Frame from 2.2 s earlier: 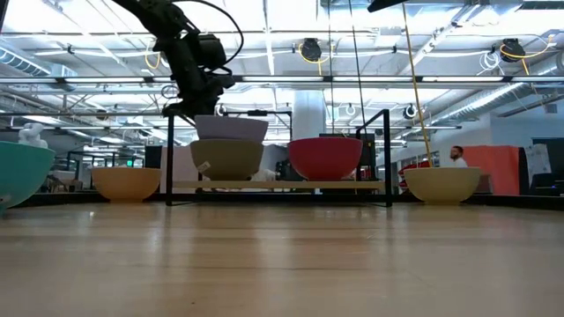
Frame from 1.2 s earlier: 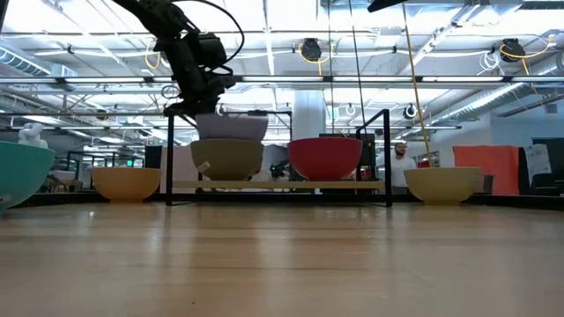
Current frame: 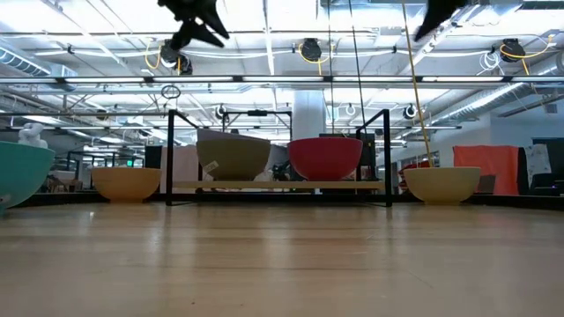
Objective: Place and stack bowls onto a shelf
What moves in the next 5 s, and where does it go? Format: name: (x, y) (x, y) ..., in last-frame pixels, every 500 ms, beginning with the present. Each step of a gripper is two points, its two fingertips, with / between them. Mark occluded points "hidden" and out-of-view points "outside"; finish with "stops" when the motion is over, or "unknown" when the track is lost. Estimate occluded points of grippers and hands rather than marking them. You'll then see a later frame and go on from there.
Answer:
yellow bowl: (442, 185) (442, 185) (442, 185) (442, 185) (442, 185) (442, 185) (442, 185) (440, 163) (428, 105) (377, 72) (336, 95)
robot's left gripper: (225, 38)/(229, 30) (221, 19)/(225, 10) (215, 26)/(219, 17) (211, 28)/(215, 19) (211, 28)/(215, 19) (211, 28)/(215, 19) (211, 29)/(215, 19) (211, 29)/(215, 19) (211, 29)/(215, 19) (211, 29)/(215, 20) (206, 32)/(211, 23)
robot's right gripper: (414, 38)/(414, 39) (440, 59)/(442, 62) (438, 104)/(441, 107) (439, 144)/(440, 146) (438, 152)/(438, 154) (442, 165)/(442, 166) (435, 176)/(434, 176) (438, 163)/(438, 163) (434, 82)/(434, 82) (379, 55)/(379, 55) (348, 89)/(348, 89)

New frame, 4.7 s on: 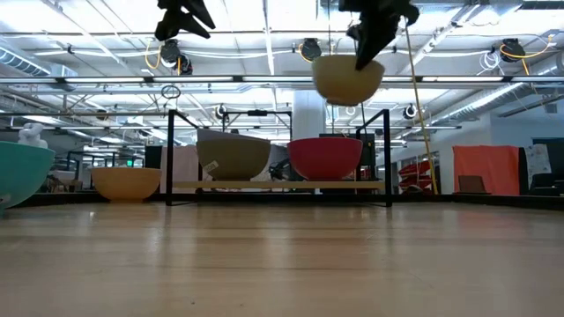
yellow bowl: (348, 79) (326, 108) (322, 126) (322, 131) (321, 136) (321, 138) (321, 138) (321, 138) (321, 138) (321, 140) (322, 149)
robot's left gripper: (211, 29)/(215, 20) (202, 34)/(207, 25) (201, 35)/(205, 26) (201, 35)/(205, 26) (198, 36)/(203, 27) stops
robot's right gripper: (358, 68)/(358, 68) (338, 99)/(338, 99) (335, 117)/(334, 117) (336, 117)/(334, 118) (340, 115)/(334, 114) (327, 97)/(323, 96) (326, 99)/(326, 99) (336, 115)/(336, 115) (335, 103)/(335, 103) (334, 114)/(334, 114) (334, 123)/(334, 123)

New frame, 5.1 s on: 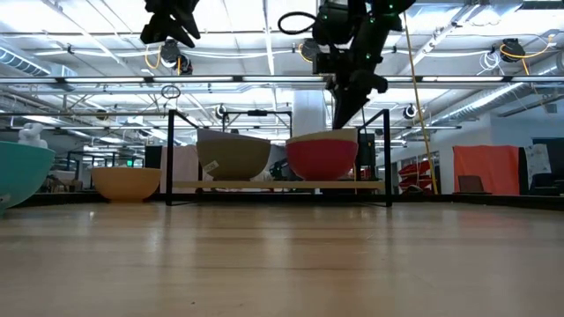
robot's left gripper: (195, 39)/(200, 30) (193, 40)/(198, 31) (177, 40)/(181, 30) (177, 32)/(181, 22) (177, 26)/(179, 15) (177, 25)/(178, 14) (178, 25)/(178, 14) (178, 25)/(178, 14) (178, 25)/(178, 14) (177, 40)/(179, 33) (178, 40)/(180, 33)
robot's right gripper: (336, 128)/(336, 128) (356, 84)/(356, 84) (433, 42)/(430, 45) outside outside outside outside outside outside (539, 91)/(539, 91) (380, 81)/(380, 81)

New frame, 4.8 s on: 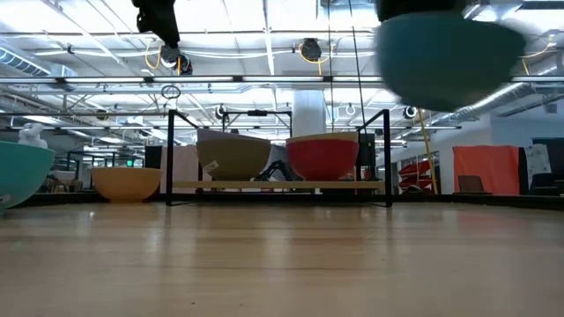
red bowl: (323, 159) (323, 159) (327, 159) (332, 159) (334, 159) stops
yellow bowl: (323, 152) (323, 152) (327, 152) (332, 152) (334, 151) stops
blue bowl: (449, 61) (349, 84) (343, 105) (336, 126) (334, 135) (334, 135) (334, 135) (335, 136) stops
robot's left gripper: (178, 40)/(179, 33) (184, 38)/(187, 31) (184, 41)/(189, 35) (184, 41)/(189, 34) (183, 41)/(188, 35) (183, 41)/(188, 35) (182, 41)/(187, 35) (182, 41)/(187, 35) (172, 44)/(177, 38) (134, 44)/(144, 39) (77, 72)/(88, 71)
robot's right gripper: (418, 82)/(418, 82) (349, 82)/(349, 82) (332, 115)/(332, 115) (330, 128)/(330, 128) (325, 126)/(324, 126) (321, 102)/(319, 101) (309, 96)/(309, 96) (314, 112)/(314, 112) (319, 85)/(319, 85) (337, 30)/(337, 30) (351, 13)/(351, 13)

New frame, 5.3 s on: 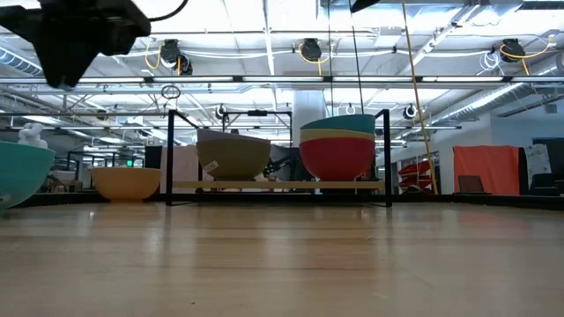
turquoise green bowl: (7, 175) (7, 175) (7, 175) (7, 175) (7, 175) (7, 175) (3, 176) (0, 174) (43, 117) (118, 60) (185, 62)
robot's left gripper: (54, 76)/(71, 75) (49, 81)/(70, 83) (37, 86)/(58, 90) (39, 87)/(61, 90) (25, 82)/(48, 85) (4, 122)/(28, 125) outside/(10, 156) outside/(1, 162) (68, 98)/(69, 98) (164, 27)/(165, 26) (203, 36)/(203, 36)

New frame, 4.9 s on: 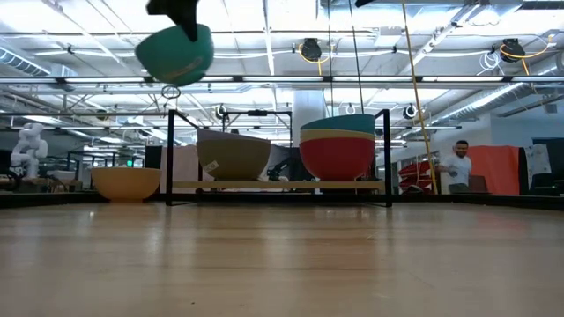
turquoise green bowl: (175, 55) (223, 88) (233, 114) (233, 120) (233, 127) (234, 131) stops
robot's left gripper: (195, 33)/(195, 33) (238, 66)/(238, 66) (247, 95)/(247, 95) (249, 108)/(249, 108) (247, 110)/(250, 108) (243, 95)/(245, 93) (244, 86)/(245, 86) (260, 82)/(260, 82) (257, 98)/(258, 98) (253, 115)/(253, 115) (249, 105)/(249, 105)

